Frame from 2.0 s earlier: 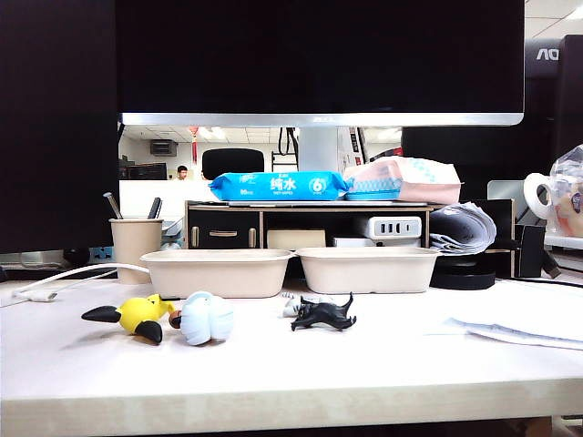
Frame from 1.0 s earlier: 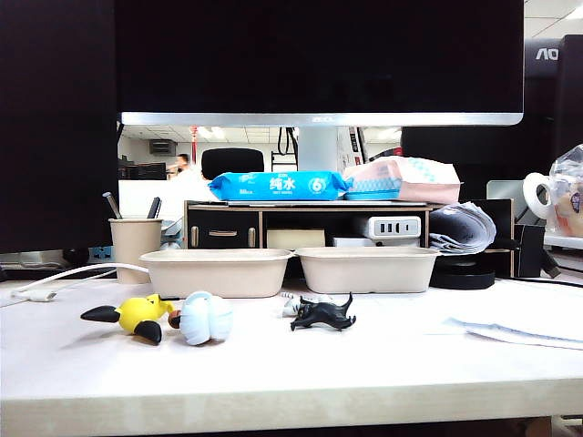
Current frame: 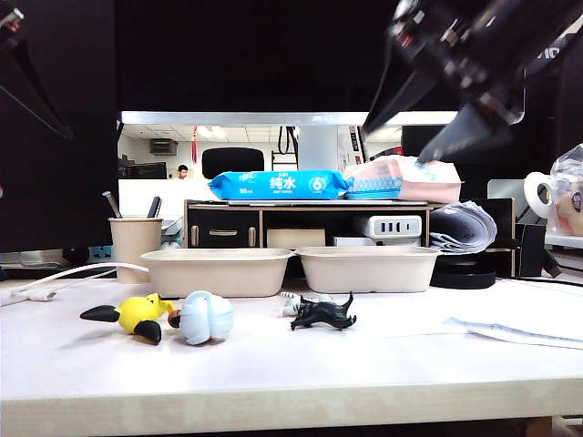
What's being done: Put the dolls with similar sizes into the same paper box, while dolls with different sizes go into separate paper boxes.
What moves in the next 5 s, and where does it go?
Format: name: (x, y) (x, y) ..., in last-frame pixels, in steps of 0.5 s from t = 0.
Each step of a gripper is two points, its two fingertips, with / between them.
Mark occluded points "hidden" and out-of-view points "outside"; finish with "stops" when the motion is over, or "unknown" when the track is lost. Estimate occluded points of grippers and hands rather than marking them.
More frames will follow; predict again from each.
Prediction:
yellow doll with black ears: (135, 316) (135, 316) (136, 316) (138, 315) (149, 314) (147, 315) (148, 316) (148, 318) (183, 221) (211, 220) (230, 228)
robot's left gripper: outside/(70, 137) (76, 214)/(149, 134) (52, 340)/(142, 283) (114, 307)/(184, 254) (121, 318)/(156, 296) (121, 331)/(193, 283) (127, 342)/(191, 295) (133, 337)/(156, 323) (180, 197)/(198, 183) (201, 220)/(218, 208) (226, 231)/(242, 221)
robot's right gripper: (361, 125)/(416, 161) (325, 122)/(382, 162) (315, 45)/(369, 96) (321, 56)/(376, 108) (314, 44)/(367, 104) (309, 35)/(362, 100) (310, 30)/(362, 96) outside/(364, 66) outside/(364, 66) outside/(364, 57) outside/(365, 43)

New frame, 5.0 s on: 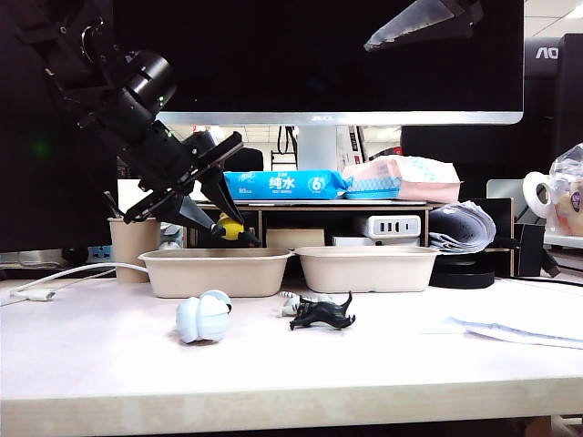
yellow doll with black ears: (231, 229) (218, 264) hidden hidden hidden hidden hidden hidden hidden hidden hidden
white-haired doll: (203, 317) (203, 317) (203, 317) (203, 317) (204, 317) (223, 321) (267, 326) (275, 331) stops
robot's left gripper: (226, 233)/(242, 224) (202, 252)/(253, 224) (187, 211)/(242, 171) (193, 243)/(270, 212) (162, 308)/(249, 283) (185, 333)/(259, 308) (201, 329)/(252, 311) (195, 339)/(284, 301) (241, 295)/(332, 248) (219, 342)/(316, 317) (231, 345)/(324, 323)
robot's right gripper: outside/(365, 43) outside/(361, 38) outside/(359, 34) outside/(359, 34) outside/(356, 31) outside/(355, 29) outside/(354, 27) outside/(354, 27) outside/(353, 24) outside/(352, 19) outside/(352, 15)

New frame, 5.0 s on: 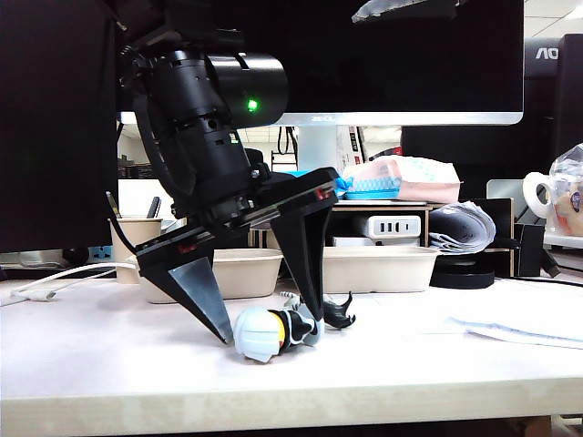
white-haired doll: (276, 331) (277, 326) (262, 233) (229, 191) (208, 230) hidden hidden hidden hidden hidden hidden
black cat figurine: (323, 313) (323, 313) (323, 313) (323, 313) (323, 313) (323, 313) (323, 313) (323, 313) (323, 313) (319, 314) (308, 314)
robot's left gripper: (231, 345)/(324, 323) (266, 353)/(303, 343) (243, 251)/(273, 241) (193, 209)/(217, 200) (196, 248)/(219, 242) (177, 258)/(236, 240) (119, 61)/(180, 20) (11, 162)/(91, 117) (113, 172)/(182, 108) (123, 172)/(195, 101) (123, 172)/(193, 102)
robot's right gripper: outside/(352, 15) outside/(351, 14) outside/(351, 14) outside/(352, 14) outside/(352, 14) outside/(354, 16) (317, 45)/(367, 89) (333, 198)/(381, 214) (282, 229)/(328, 240) (285, 308)/(328, 299) (302, 325)/(349, 320)

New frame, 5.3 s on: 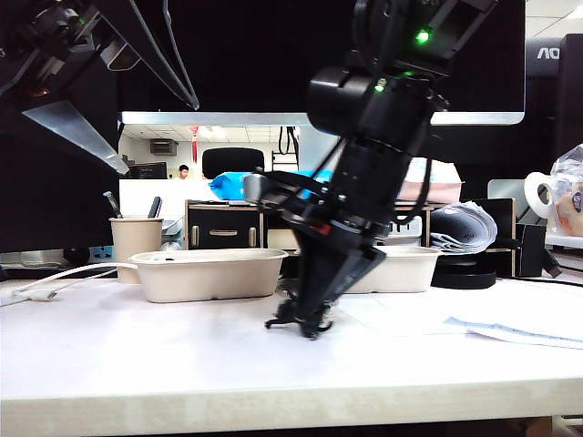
black cat figurine: (300, 315) (324, 274) (354, 152) (358, 177) (356, 224) hidden hidden hidden hidden hidden hidden
grey striped cat figurine: (306, 306) (306, 306) (306, 306) (306, 306) (306, 306) (306, 306) (306, 306) (306, 306) (305, 306) (300, 306) (289, 305)
robot's left gripper: (123, 171)/(194, 104) (119, 173)/(191, 109) (117, 174)/(188, 113) (115, 174)/(186, 118) (115, 174)/(186, 120) (115, 174)/(186, 120) (115, 174)/(186, 120) (106, 181)/(178, 125) stops
robot's right gripper: (299, 322)/(308, 321) (318, 278)/(325, 278) (333, 110)/(339, 111) (357, 173)/(363, 173) (356, 224)/(362, 224) (327, 237)/(375, 242) (300, 106)/(354, 129) (280, 161)/(344, 183) (250, 252)/(309, 269) (277, 305)/(324, 305) (270, 323)/(315, 319)

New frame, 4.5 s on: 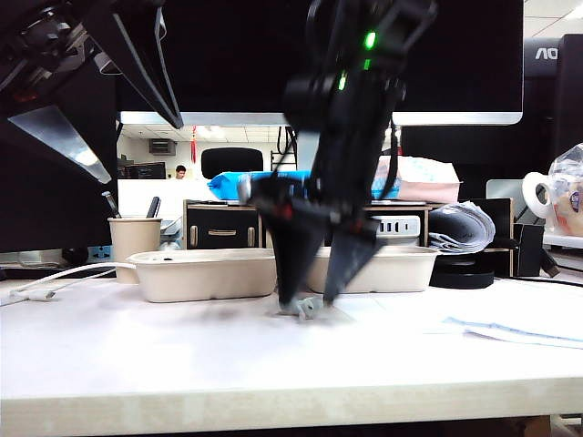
grey striped cat figurine: (300, 306) (289, 305) (283, 305) (258, 303) (223, 294) (220, 296) (221, 296) (222, 296) (226, 296) (222, 295) (206, 299)
robot's left gripper: (106, 181)/(178, 126) (106, 181)/(178, 126) (106, 181)/(178, 126) (106, 181)/(178, 126) (106, 181)/(178, 126) (73, 190)/(151, 154) (4, 201)/(85, 165) (9, 200)/(88, 163) (2, 193)/(81, 155) stops
robot's right gripper: (277, 305)/(324, 305) (270, 323)/(315, 319) (267, 321)/(309, 313) (276, 307)/(290, 305) (314, 224)/(317, 224) (230, 177)/(280, 192) (224, 259)/(266, 258) (168, 264)/(217, 264) (190, 301)/(239, 292) (200, 285)/(224, 283) (182, 300)/(233, 304)

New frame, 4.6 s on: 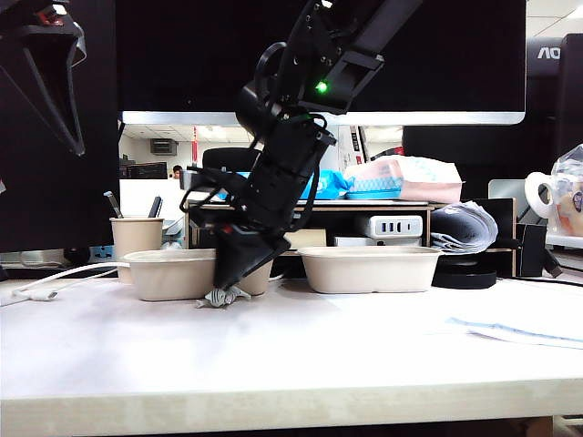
grey striped cat figurine: (221, 295) (201, 301) (181, 307) (178, 308) (177, 308) (176, 308) (164, 310) (175, 298) (243, 248) (338, 181) (360, 223)
robot's left gripper: outside/(77, 153) outside/(77, 153) outside/(75, 155) outside/(68, 157) outside/(70, 157) outside/(69, 157) outside/(67, 157) outside/(62, 152) outside/(64, 153) outside/(67, 152) outside/(69, 151)
robot's right gripper: (208, 291)/(222, 289) (171, 299)/(229, 310) (124, 246)/(175, 278) (137, 257)/(192, 281) (136, 265)/(189, 285) (136, 295)/(188, 314) (133, 303)/(172, 318) (150, 317)/(165, 322) (210, 153)/(222, 159) (333, 167)/(343, 170) (356, 224)/(365, 226)

